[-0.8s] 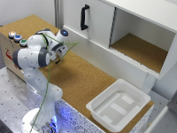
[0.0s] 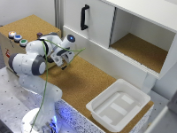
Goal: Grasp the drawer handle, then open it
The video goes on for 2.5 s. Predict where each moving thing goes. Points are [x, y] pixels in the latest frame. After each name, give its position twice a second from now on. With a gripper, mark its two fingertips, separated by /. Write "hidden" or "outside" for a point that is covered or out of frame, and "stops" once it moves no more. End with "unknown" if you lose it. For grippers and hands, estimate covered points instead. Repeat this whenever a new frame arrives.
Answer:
wooden drawer with black handle: [48, 55] [50, 56] [52, 58] [53, 59] stops
gripper: [63, 58]/[61, 56] [67, 60]/[65, 59] [69, 62]/[67, 61] [70, 63]/[64, 57] [69, 52]/[61, 46] [57, 40]/[47, 38]

